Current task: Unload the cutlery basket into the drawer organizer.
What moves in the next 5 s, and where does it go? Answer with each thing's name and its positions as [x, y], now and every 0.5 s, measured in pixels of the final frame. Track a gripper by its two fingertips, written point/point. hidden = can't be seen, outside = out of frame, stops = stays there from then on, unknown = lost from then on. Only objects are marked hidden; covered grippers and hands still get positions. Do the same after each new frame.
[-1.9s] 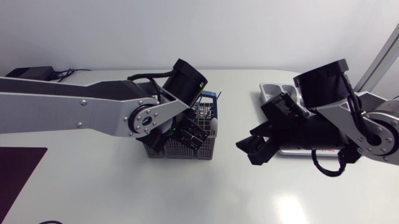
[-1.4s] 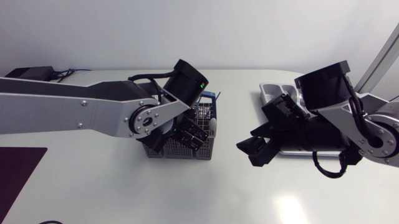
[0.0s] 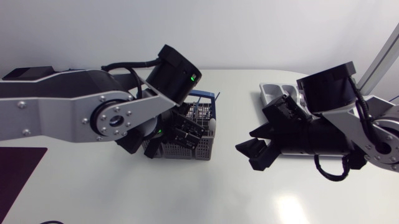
robot's left gripper: [184, 115]/[174, 133] [184, 116]/[174, 134] [181, 120]/[175, 129] [180, 117]/[177, 123] [180, 118]/[179, 119] [179, 118]/[179, 118] [178, 120]/[178, 120] [176, 117]/[176, 117] [176, 111]/[176, 111] [173, 105]/[173, 105] [169, 102]/[169, 102]

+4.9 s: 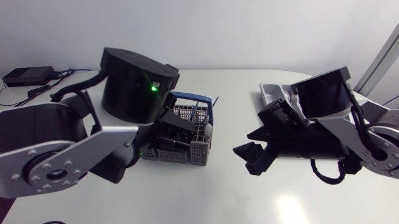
small metal spoon: hidden hidden [217, 114] [256, 113] [256, 120] [256, 127] [255, 129] [254, 130] [254, 131] [255, 132] [257, 137]
robot's left gripper: [169, 104]/[169, 104] [169, 98]/[169, 98] [201, 96]/[201, 96] [238, 101]/[238, 101] [239, 105]/[239, 105] [239, 116]/[239, 116] [236, 119]/[236, 119] [234, 119]/[234, 119] [234, 119]/[234, 119] [235, 121]/[235, 121] [236, 123]/[236, 123]
robot's right gripper: [233, 153]/[248, 138] [235, 153]/[251, 138] [247, 146]/[264, 127] [253, 149]/[272, 128] [253, 145]/[273, 122] [246, 139]/[264, 117] [246, 134]/[259, 117] [247, 133]/[255, 121] [249, 130]/[253, 124] [250, 129]/[252, 127] [251, 135]/[252, 134]

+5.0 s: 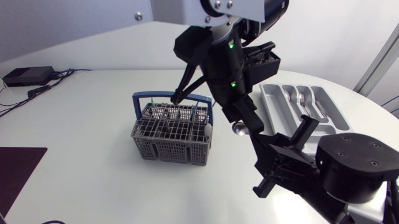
small metal spoon: [257, 137] [265, 142] [289, 140] [312, 138] [331, 138] [334, 141] [327, 144] [326, 149] stops
robot's left gripper: [236, 123]/[236, 123] [228, 114]/[228, 114] [207, 92]/[207, 92] [182, 106]/[182, 106] [169, 109]/[169, 109] [175, 105]/[186, 119] [193, 103]/[202, 121] [191, 104]/[200, 123] [171, 106]/[180, 125] [156, 112]/[166, 130] [148, 117]/[158, 135]
robot's right gripper: [251, 135]/[252, 134] [258, 142]/[258, 141] [280, 146]/[281, 144] [301, 149]/[301, 147] [328, 135]/[328, 134] [326, 145]/[326, 144] [322, 144]/[322, 142] [323, 144]/[323, 127] [285, 131]/[291, 112] [243, 126]/[254, 113] [213, 131]/[225, 125]

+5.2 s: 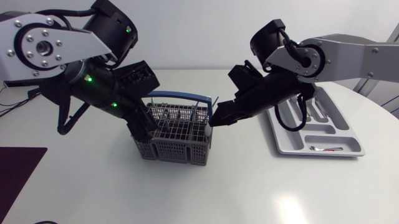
white spoon: [206, 139] [206, 139] [206, 139] [206, 139] [207, 134] [240, 128] [272, 122] [305, 116] [326, 129] [326, 140] [330, 146]
robot's left gripper: [146, 116]/[156, 134] [143, 119]/[154, 136] [142, 121]/[153, 139] [145, 121]/[155, 138] [148, 121]/[158, 139] [152, 124]/[161, 142] [153, 125]/[163, 143] [153, 125]/[163, 143] [153, 125]/[162, 142] [149, 123]/[159, 141] [149, 123]/[159, 141]
robot's right gripper: [209, 126]/[220, 123] [202, 126]/[211, 124] [202, 131]/[208, 129] [204, 131]/[206, 131] [207, 128]/[207, 128] [211, 116]/[211, 116] [233, 102]/[233, 102] [304, 108]/[304, 108] [334, 131]/[334, 130] [317, 135]/[318, 135] [305, 141]/[315, 137]

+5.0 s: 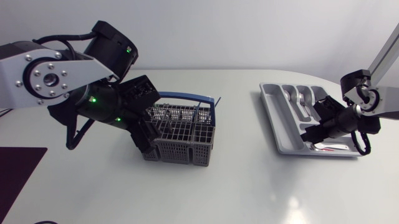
small metal spoon: [170, 134] [170, 134] [170, 134] [170, 134] hidden hidden hidden hidden hidden [158, 114] [182, 101]
robot's left gripper: [149, 123]/[159, 141] [142, 127]/[152, 144] [137, 134]/[145, 154] [137, 139]/[144, 160] [137, 137]/[144, 159] [136, 138]/[144, 161] [137, 137]/[144, 160] [138, 136]/[145, 160] [140, 137]/[148, 161] [142, 138]/[149, 161] [143, 140]/[151, 162]
robot's right gripper: [305, 141]/[315, 137] [276, 126]/[289, 118] [216, 120]/[230, 111] [177, 127]/[193, 119] [163, 132]/[179, 125] [163, 132]/[174, 127] [167, 129]/[171, 127] [167, 126]/[167, 125] [162, 117]/[162, 117] [159, 114]/[159, 114] [162, 88]/[163, 88]

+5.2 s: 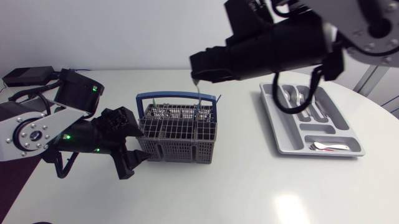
small metal spoon: [198, 91] [264, 104] [286, 117] [308, 130] [330, 143] [329, 145] stops
robot's left gripper: [143, 139]/[151, 162] [155, 121]/[167, 141] [166, 127]/[170, 132] [157, 108]/[161, 112] [144, 125]/[147, 129] [137, 138]/[140, 143] [132, 144]/[135, 149] [130, 147]/[133, 151] [138, 147]/[141, 151] [144, 150]/[146, 153] [140, 144]/[143, 148]
robot's right gripper: [189, 77]/[189, 77] [259, 91]/[259, 91] [304, 106]/[304, 106] [332, 118]/[332, 118] [330, 131]/[330, 131] [313, 140]/[315, 139] [311, 134]/[324, 129] [274, 114]/[289, 108] [239, 104]/[241, 104] [216, 109]/[216, 109] [211, 118]/[211, 118]

